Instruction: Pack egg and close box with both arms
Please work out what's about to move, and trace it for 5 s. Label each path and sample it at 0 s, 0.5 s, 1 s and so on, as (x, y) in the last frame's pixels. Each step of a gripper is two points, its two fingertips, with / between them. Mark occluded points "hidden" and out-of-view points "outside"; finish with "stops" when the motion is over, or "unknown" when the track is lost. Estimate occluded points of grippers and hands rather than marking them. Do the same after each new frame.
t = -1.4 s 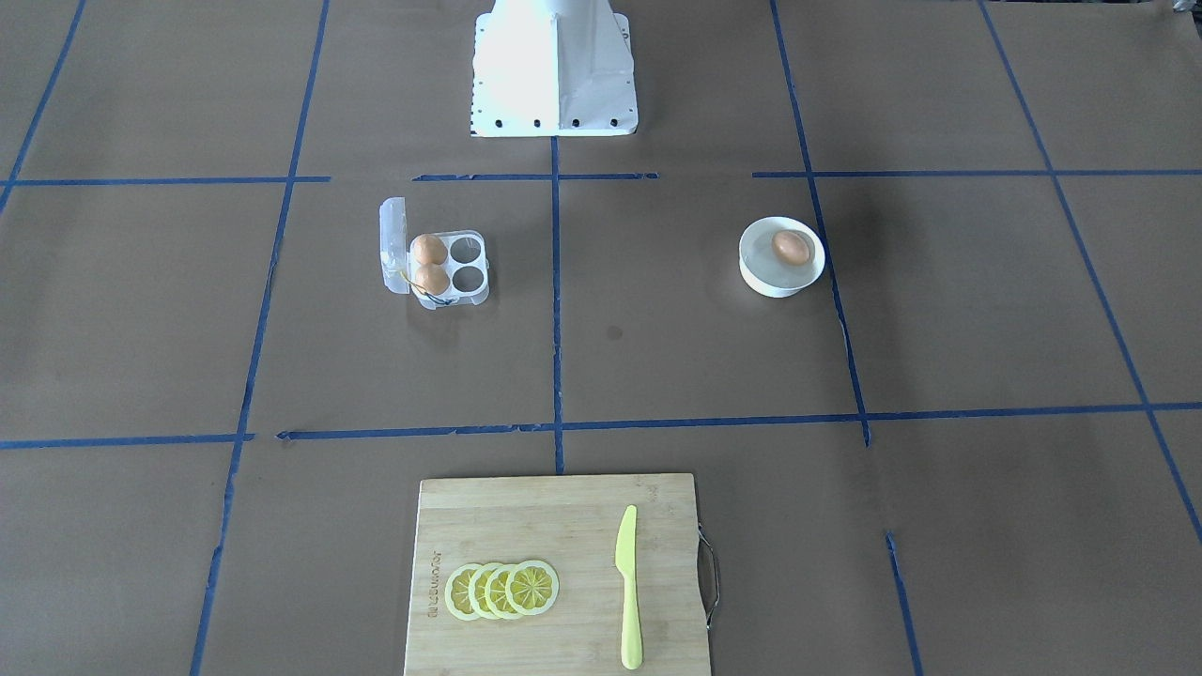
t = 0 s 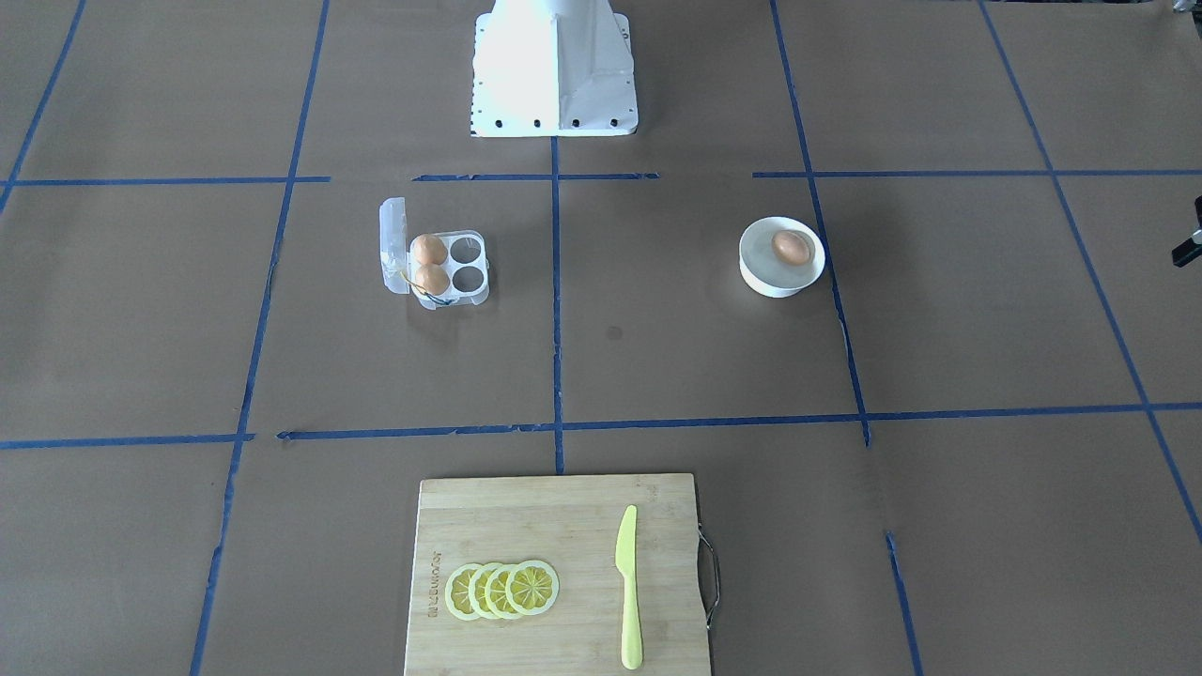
robot's left gripper: outside/(1173, 261) (1032, 262)/(959, 240) (863, 233)/(802, 239) (816, 229)/(766, 245) (813, 235)/(767, 252) (810, 240)/(766, 256) (810, 245)/(768, 261) (805, 242)/(764, 257) (804, 243)/(765, 258) stops

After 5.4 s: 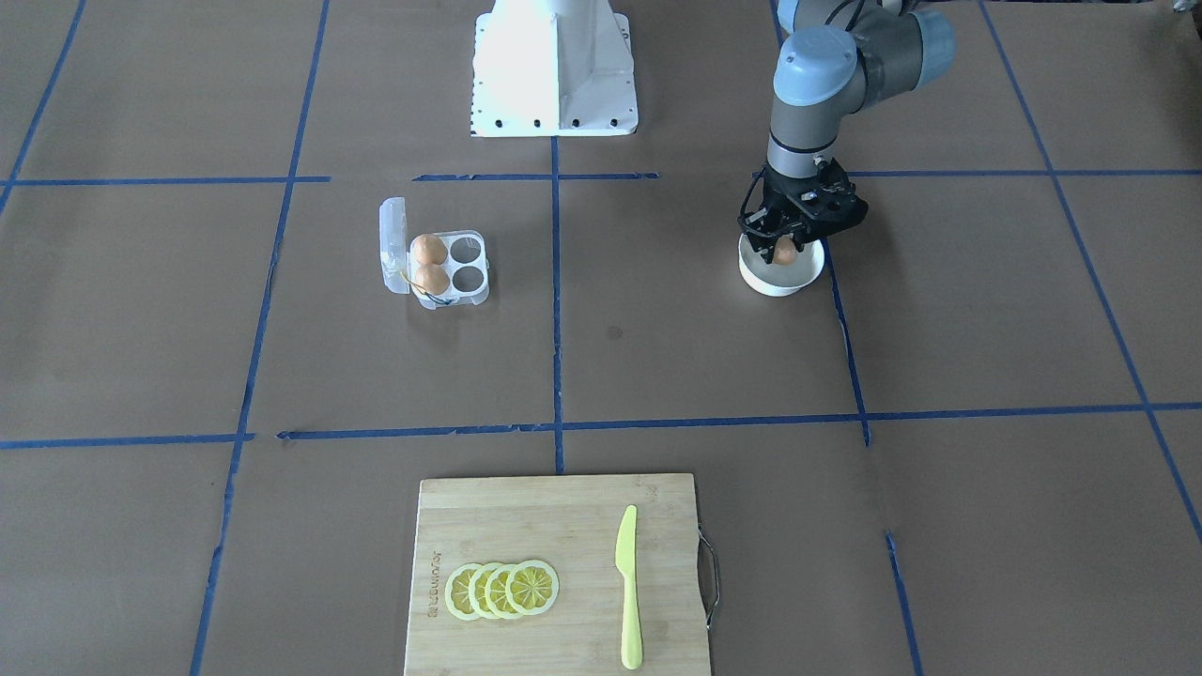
brown egg: (785, 246) (750, 243) (714, 240) (641, 248) (533, 266) (479, 262) (458, 260) (462, 267) (466, 274) stops
robot's left gripper: (795, 248)/(768, 258) (795, 237)/(767, 246) (769, 227)/(739, 235) (636, 261)/(605, 264) (545, 279)/(514, 273) (479, 269)/(447, 258) (473, 268)/(441, 257) (474, 268)/(442, 256) (487, 261)/(425, 237) (501, 262)/(434, 237) (582, 269)/(510, 247)
robot's right gripper: outside outside outside outside outside outside outside outside outside outside (31, 282)/outside

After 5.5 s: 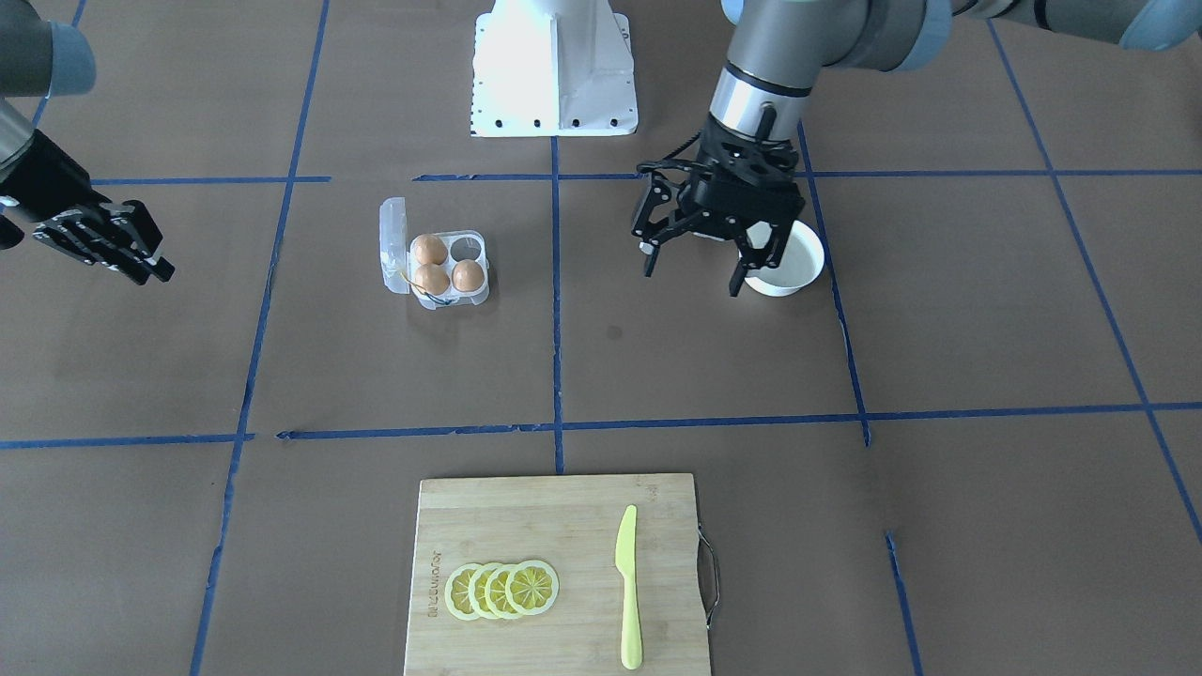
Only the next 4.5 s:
robot's left gripper: (730, 293)/(652, 275) (861, 301)/(777, 290) (889, 303)/(804, 292) (897, 306)/(813, 296) (977, 310)/(894, 298) (1186, 339)/(1092, 321) outside outside outside outside
robot's right gripper: (178, 274)/(155, 277) (326, 246)/(326, 246) (427, 233)/(427, 233) (520, 215)/(519, 215) (524, 236)/(480, 246) (381, 295)/(307, 303) (118, 304)/(32, 322) outside outside outside

